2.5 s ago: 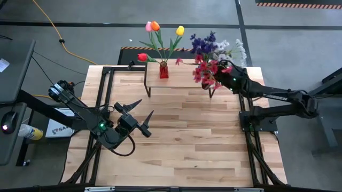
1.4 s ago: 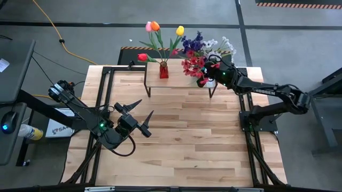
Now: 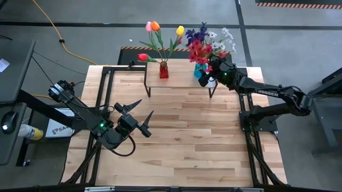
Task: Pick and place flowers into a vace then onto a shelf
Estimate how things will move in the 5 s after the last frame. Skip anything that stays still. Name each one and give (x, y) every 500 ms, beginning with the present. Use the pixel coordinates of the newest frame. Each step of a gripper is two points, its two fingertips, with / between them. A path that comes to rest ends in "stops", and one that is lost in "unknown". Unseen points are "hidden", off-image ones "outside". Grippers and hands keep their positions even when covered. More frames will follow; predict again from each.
robot's left gripper: (142, 100)/(153, 111) (142, 100)/(153, 111) (142, 100)/(153, 111) (142, 100)/(153, 111) (147, 104)/(157, 116) (151, 108)/(160, 121) (165, 106)/(172, 117) (160, 99)/(166, 109) (144, 87)/(149, 96) (129, 85)/(134, 94) (126, 87)/(131, 95)
robot's right gripper: (198, 67)/(204, 61) (202, 67)/(208, 61) (205, 72)/(211, 65) (215, 77)/(219, 70) (223, 81)/(225, 77) (233, 84)/(233, 84) (243, 85)/(243, 85) (249, 89)/(249, 89) (248, 89)/(248, 89) (246, 88)/(246, 88) (232, 88)/(232, 88)

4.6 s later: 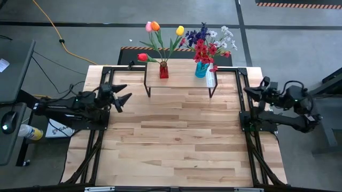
robot's left gripper: (128, 85)/(132, 94) (128, 88)/(132, 96) (129, 89)/(134, 97) (131, 91)/(134, 98) (128, 90)/(135, 96) (124, 85)/(132, 89) (134, 91)/(138, 99) (139, 101)/(139, 111) (140, 103)/(139, 114) (139, 107)/(140, 117) (135, 103)/(135, 113)
robot's right gripper: (244, 88)/(244, 88) (229, 88)/(229, 88) (223, 88)/(223, 88) (218, 94)/(218, 94) (221, 89)/(221, 89) (221, 88)/(221, 88) (221, 89)/(221, 89) (219, 91)/(219, 91) stops

